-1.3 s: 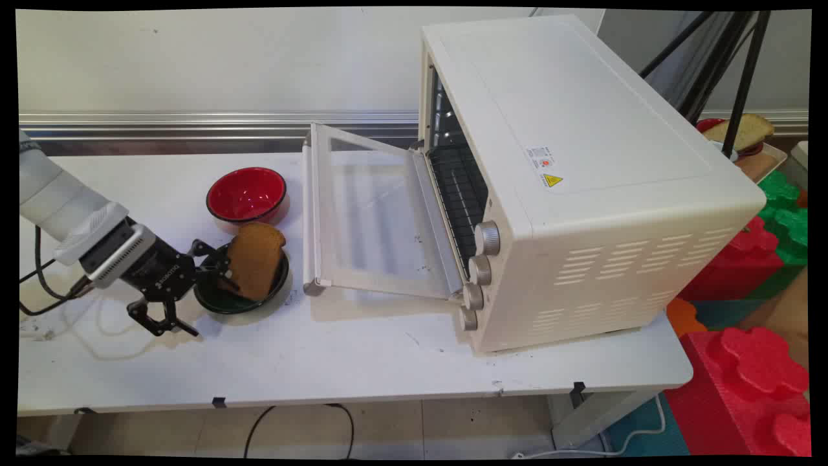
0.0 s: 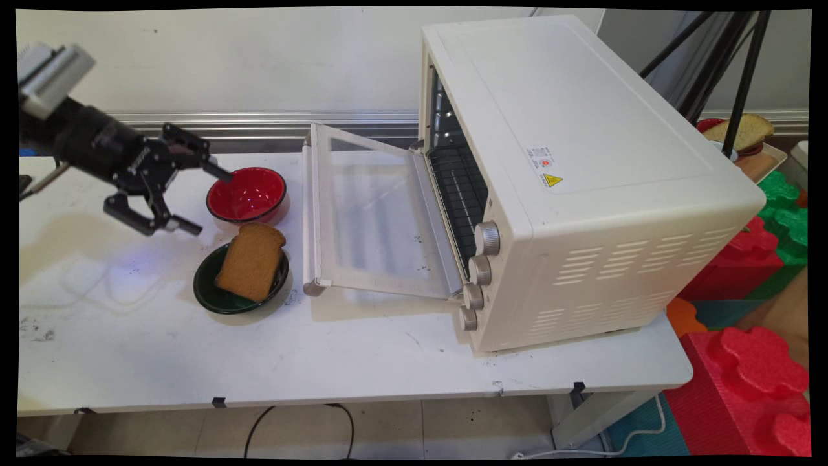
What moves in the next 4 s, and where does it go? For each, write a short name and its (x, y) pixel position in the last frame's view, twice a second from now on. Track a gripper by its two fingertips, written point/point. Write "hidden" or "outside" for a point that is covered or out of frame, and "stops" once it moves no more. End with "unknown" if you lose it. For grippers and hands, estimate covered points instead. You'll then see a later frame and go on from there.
white oven door with glass window: (375, 215) (375, 215) (375, 215) (375, 215) (375, 215) (375, 214) (376, 212) (384, 200) (392, 189)
black robot gripper: (232, 177)/(199, 232) (233, 164)/(205, 215) (234, 151)/(211, 199) (257, 167)/(240, 213) (278, 184)/(266, 220) (294, 200)/(288, 219) (310, 208)/(308, 214) (330, 188)/(328, 194) (348, 168)/(347, 175)

